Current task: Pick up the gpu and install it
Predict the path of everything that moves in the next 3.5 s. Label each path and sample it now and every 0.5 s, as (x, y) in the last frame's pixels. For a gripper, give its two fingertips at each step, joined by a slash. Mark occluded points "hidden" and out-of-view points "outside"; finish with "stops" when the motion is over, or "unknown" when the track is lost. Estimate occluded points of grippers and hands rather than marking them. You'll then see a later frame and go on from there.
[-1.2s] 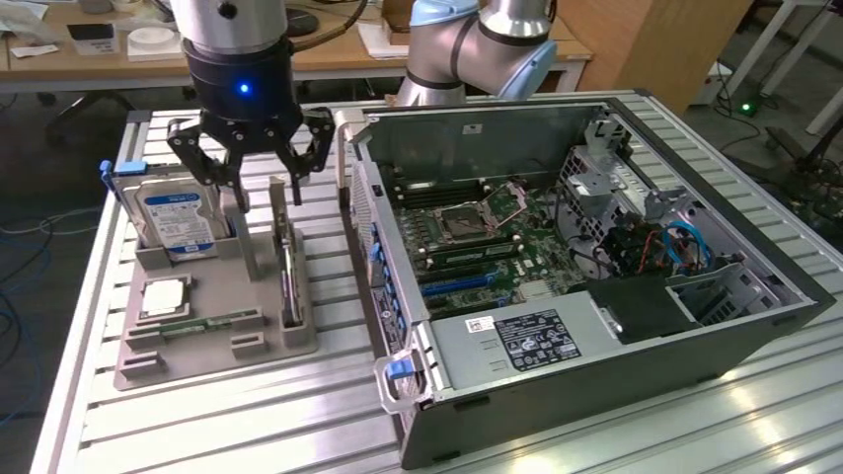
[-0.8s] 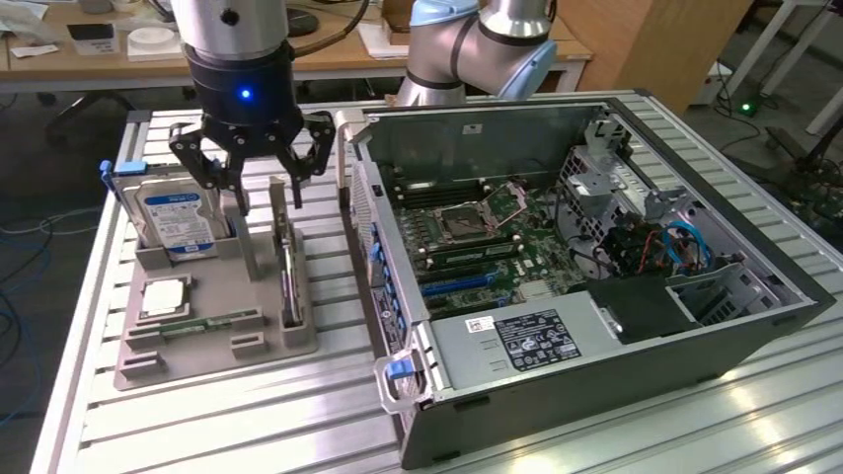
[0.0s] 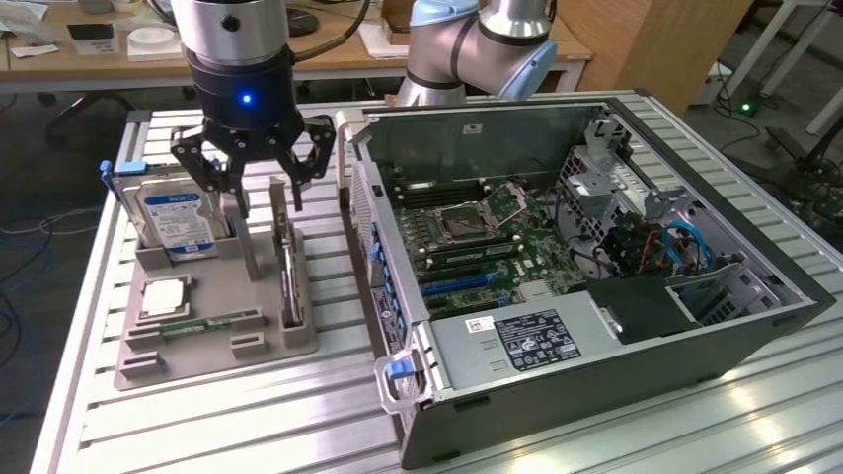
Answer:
gripper: (295, 207)/(247, 213) (296, 209)/(248, 215) (296, 213)/(248, 219) (297, 215)/(249, 222) (297, 219)/(249, 225) (298, 224)/(251, 230) stops

